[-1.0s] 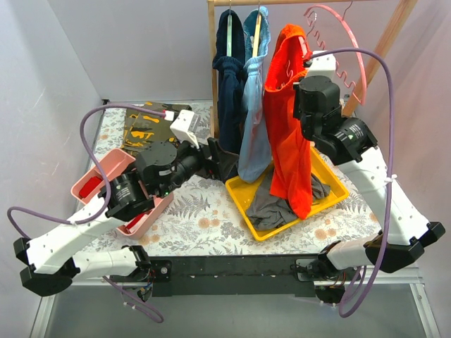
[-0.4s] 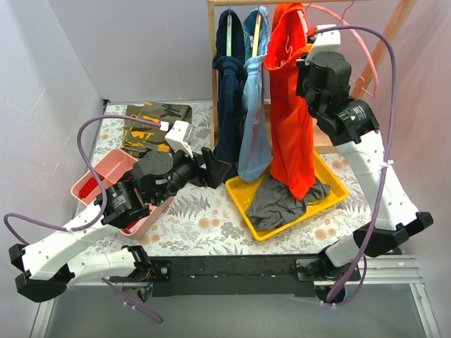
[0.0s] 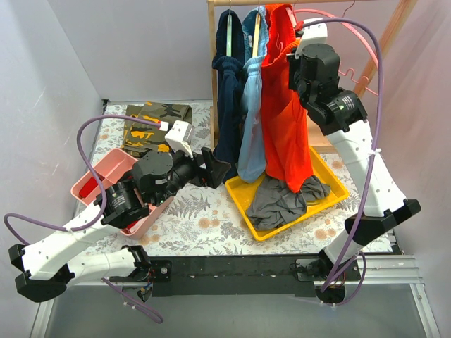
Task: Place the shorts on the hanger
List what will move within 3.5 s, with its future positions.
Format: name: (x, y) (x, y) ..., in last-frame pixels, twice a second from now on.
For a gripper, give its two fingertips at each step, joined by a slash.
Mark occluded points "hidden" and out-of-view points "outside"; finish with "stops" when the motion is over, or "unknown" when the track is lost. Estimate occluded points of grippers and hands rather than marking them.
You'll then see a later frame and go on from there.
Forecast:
orange shorts: (285, 96) (285, 96) (284, 98) (284, 98) (283, 97) (282, 89) (280, 85) (279, 86)
robot's left gripper: (208, 158)/(230, 164) (208, 157)/(230, 164) (208, 158)/(231, 164) (208, 160)/(231, 167) (210, 164)/(233, 172) (210, 164)/(233, 172) (210, 164)/(233, 172) (210, 180)/(235, 184)
robot's right gripper: (297, 67)/(301, 67) (296, 69)/(300, 69) (297, 75)/(320, 74) (294, 148)/(314, 148) (282, 165)/(298, 165) (284, 124)/(298, 126) (276, 133)/(291, 135) (283, 159)/(299, 160)

